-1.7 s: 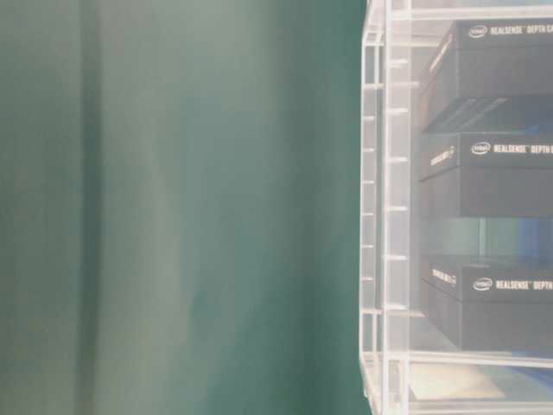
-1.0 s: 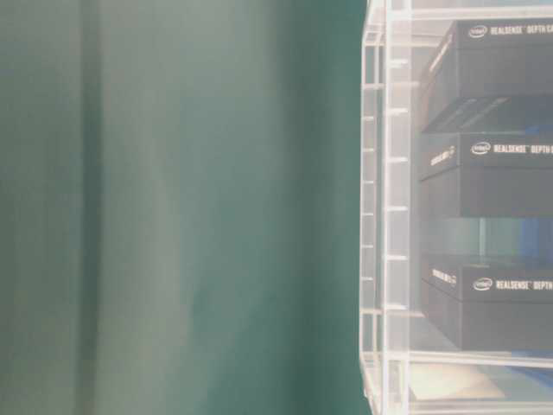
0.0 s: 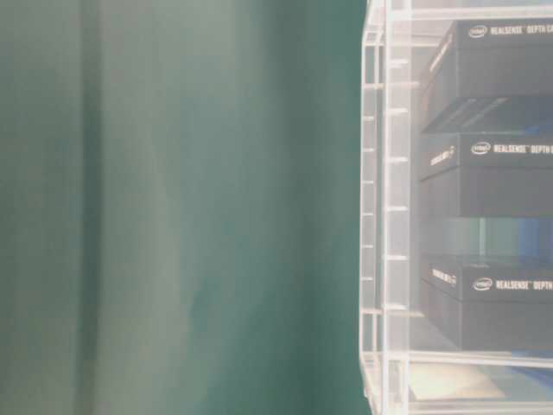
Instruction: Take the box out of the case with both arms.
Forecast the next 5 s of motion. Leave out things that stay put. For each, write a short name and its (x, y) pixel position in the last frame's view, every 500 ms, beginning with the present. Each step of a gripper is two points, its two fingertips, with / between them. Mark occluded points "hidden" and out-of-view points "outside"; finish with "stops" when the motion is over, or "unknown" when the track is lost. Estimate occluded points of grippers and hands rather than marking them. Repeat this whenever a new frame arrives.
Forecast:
left gripper: outside outside outside outside outside outside outside outside (248, 386)/(254, 413) (258, 304)/(266, 379) (270, 254)/(280, 330)
right gripper: outside outside outside outside outside outside outside outside outside (302, 97)/(313, 30) (299, 132)/(310, 59)

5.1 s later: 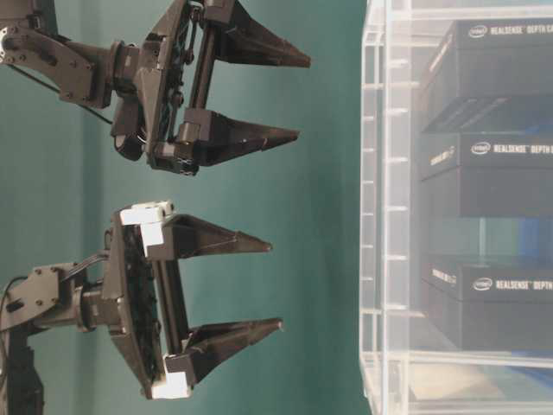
left gripper: (271, 247)/(282, 323) (275, 243)/(285, 319) (278, 241)/(288, 317) (279, 241)/(289, 317) (280, 241)/(290, 317) (298, 244)/(306, 321) (346, 250)/(353, 328) (401, 253)/(407, 330) (444, 254)/(450, 331) (446, 255)/(452, 330) (448, 255)/(454, 329)
right gripper: (299, 135)/(310, 62) (299, 135)/(310, 62) (299, 135)/(310, 62) (299, 135)/(310, 62) (299, 135)/(310, 63) (309, 134)/(319, 61) (347, 131)/(355, 57) (400, 132)/(407, 58) (441, 138)/(446, 66) (444, 136)/(449, 64) (447, 133)/(452, 61)

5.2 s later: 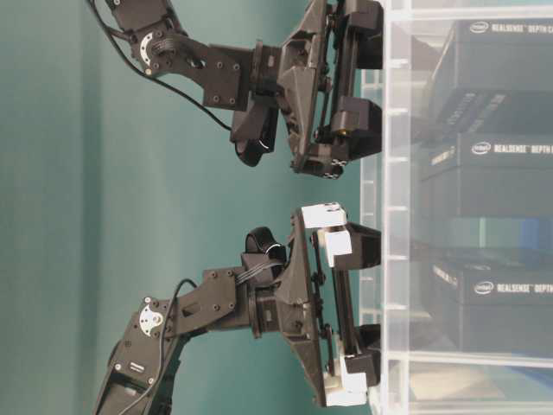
black RealSense box: (504, 76) (503, 74) (455, 78) (323, 80) (249, 97) (199, 100) (196, 97) (196, 96) (196, 96) (197, 91) (187, 67)
black RealSense box: (504, 299) (503, 301) (451, 289) (330, 263) (218, 272) (166, 272) (164, 274) (164, 275) (164, 275) (163, 276) (147, 279)
left gripper: (449, 255)/(455, 329) (447, 258)/(451, 331) (391, 247)/(395, 312) (274, 222)/(278, 294) (176, 232)/(176, 308) (131, 233)/(129, 315) (129, 235)/(127, 317) (129, 236)/(127, 317) (129, 236)/(127, 317) (128, 236)/(125, 319) (111, 232)/(102, 328)
right gripper: (448, 132)/(453, 61) (448, 131)/(453, 60) (399, 124)/(401, 59) (287, 129)/(291, 60) (197, 134)/(205, 71) (153, 135)/(158, 69) (152, 133)/(157, 67) (152, 132)/(156, 67) (152, 132)/(156, 67) (153, 128)/(157, 62) (142, 109)/(141, 35)

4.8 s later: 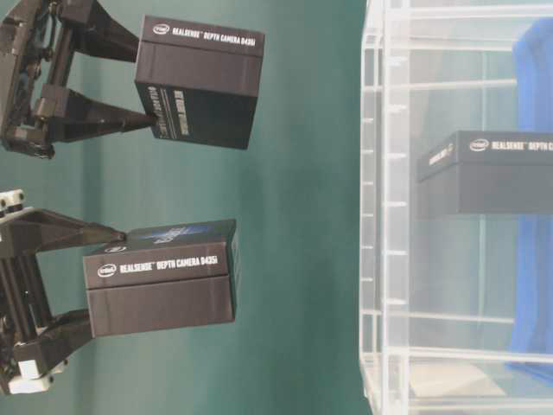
black RealSense box: (200, 82) (166, 42) (121, 0) (116, 0) (112, 0) (108, 0) (285, 0) (451, 0) (551, 0) (551, 0) hidden
black RealSense box: (162, 278) (123, 283) (78, 337) (73, 347) (69, 357) (65, 365) (289, 392) (487, 413) (551, 413) hidden hidden
left gripper: (126, 236)/(122, 321) (87, 227)/(69, 339) (14, 263)/(1, 402) outside outside outside outside (367, 346)/(371, 413) (548, 353)/(551, 413) (551, 361)/(551, 413) (551, 320)/(551, 413)
right gripper: (156, 120)/(158, 54) (121, 91)/(114, 5) (48, 32)/(35, 0) (36, 20)/(22, 0) (24, 9)/(10, 0) (15, 0)/(0, 0) (197, 0)/(191, 0) (380, 0)/(380, 0) (543, 0)/(544, 0) (551, 0)/(551, 0) (551, 0)/(551, 0)

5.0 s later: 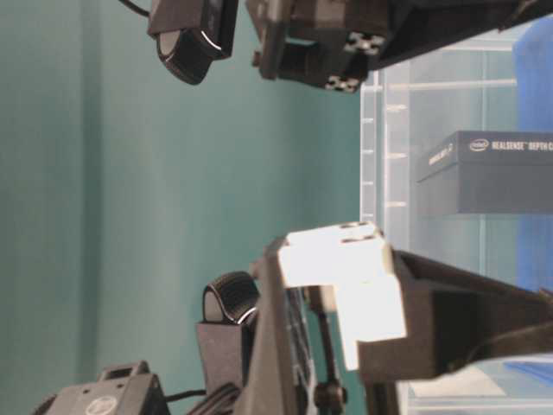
left gripper: (551, 318)/(551, 413) (551, 316)/(551, 413) (349, 324)/(354, 413) (180, 335)/(189, 413) (153, 359)/(161, 413) (127, 382)/(132, 413) outside outside outside outside outside
right gripper: (551, 0)/(551, 0) (551, 2)/(551, 0) (376, 11)/(381, 0) (227, 18)/(236, 0) (197, 10)/(206, 0) (167, 3)/(176, 0) outside outside outside outside outside

